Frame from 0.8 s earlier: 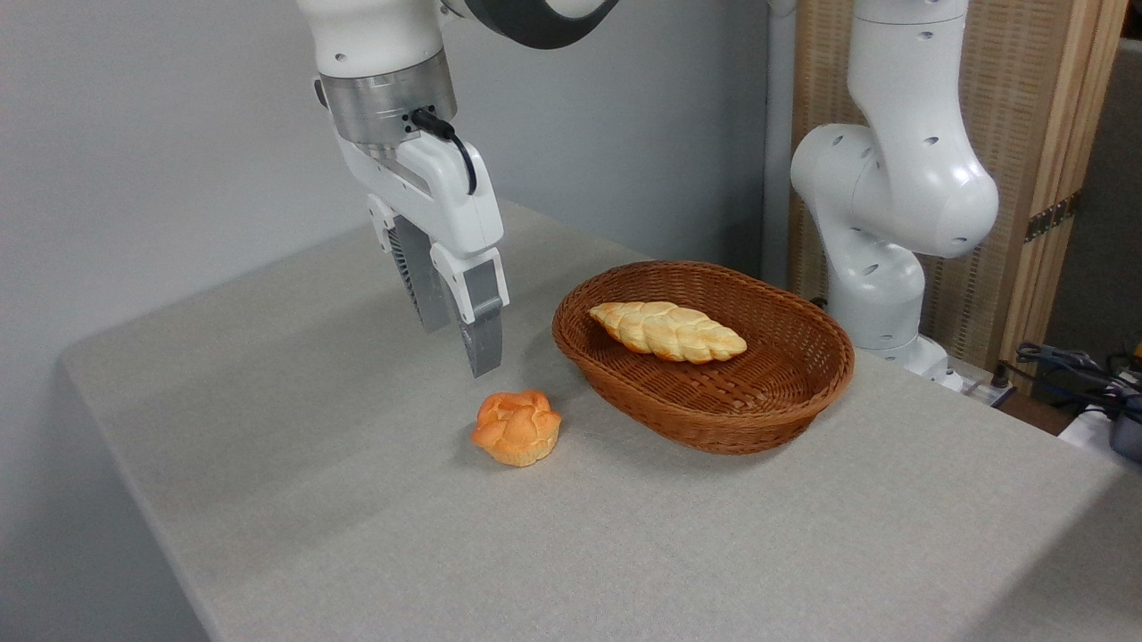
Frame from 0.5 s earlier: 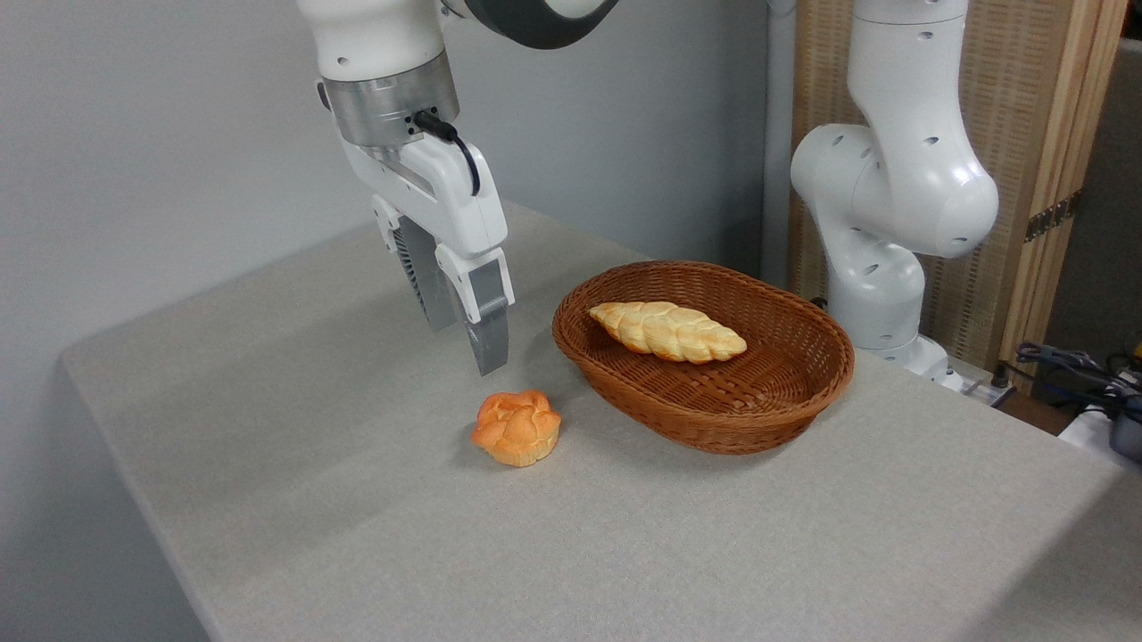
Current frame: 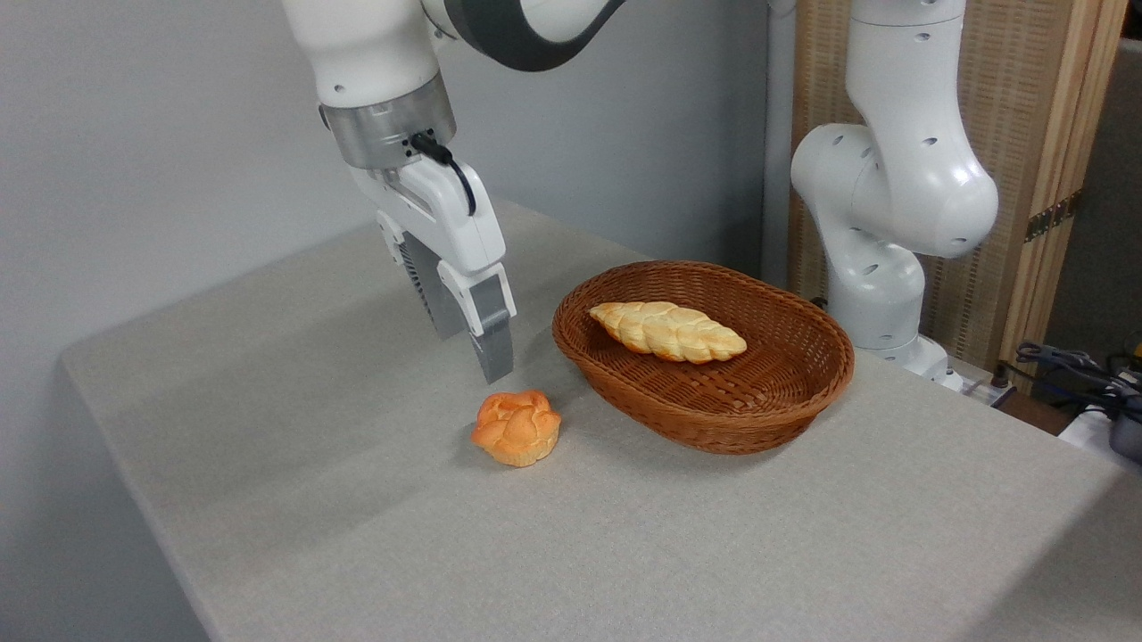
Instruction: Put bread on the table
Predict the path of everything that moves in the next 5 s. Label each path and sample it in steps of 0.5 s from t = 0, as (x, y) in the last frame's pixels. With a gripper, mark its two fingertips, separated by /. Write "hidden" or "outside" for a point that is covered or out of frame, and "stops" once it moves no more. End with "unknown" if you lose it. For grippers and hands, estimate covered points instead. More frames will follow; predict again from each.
long braided bread: (667, 332) (667, 332) (667, 332) (667, 332) (667, 332) (667, 332) (667, 332) (667, 328) (649, 305) (604, 342) (564, 421)
robot gripper: (500, 376)/(451, 333) (548, 356)/(524, 311) (591, 325)/(592, 277) (624, 316)/(640, 266) (636, 330)/(658, 281) (637, 348)/(662, 300) (641, 353)/(663, 306) (646, 341)/(662, 307) (630, 310)/(640, 286) (588, 348)/(593, 323) (551, 432)/(554, 403)

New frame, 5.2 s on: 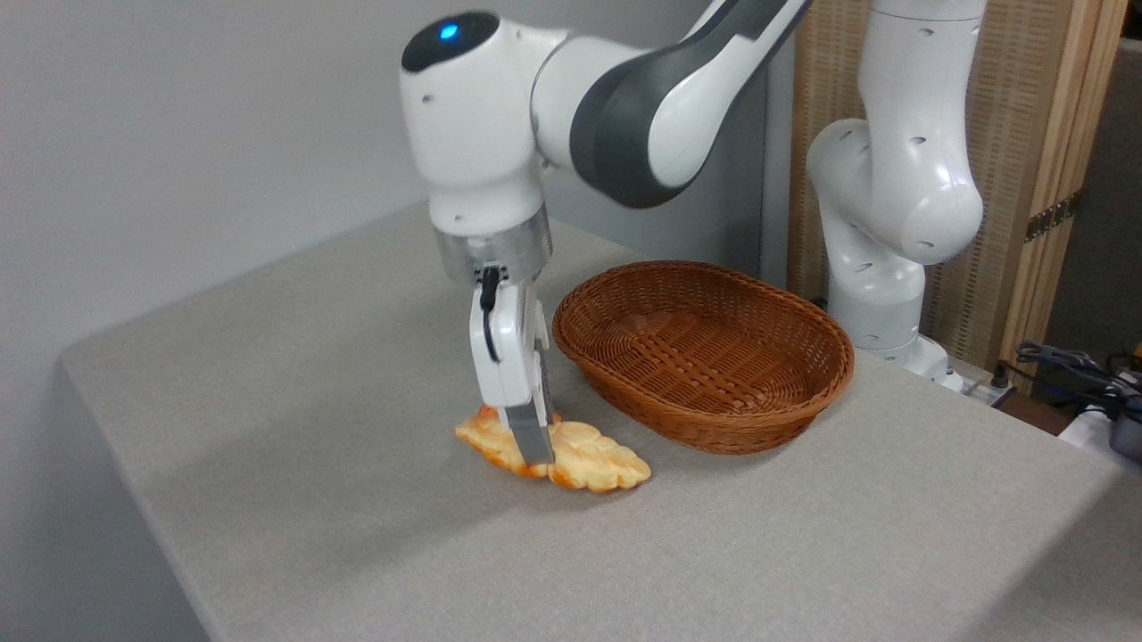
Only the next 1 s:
long braided bread: (551, 451) (546, 476) (546, 476)
robot gripper: (539, 464)/(542, 433) (532, 485)/(539, 440) (469, 401)/(446, 342)

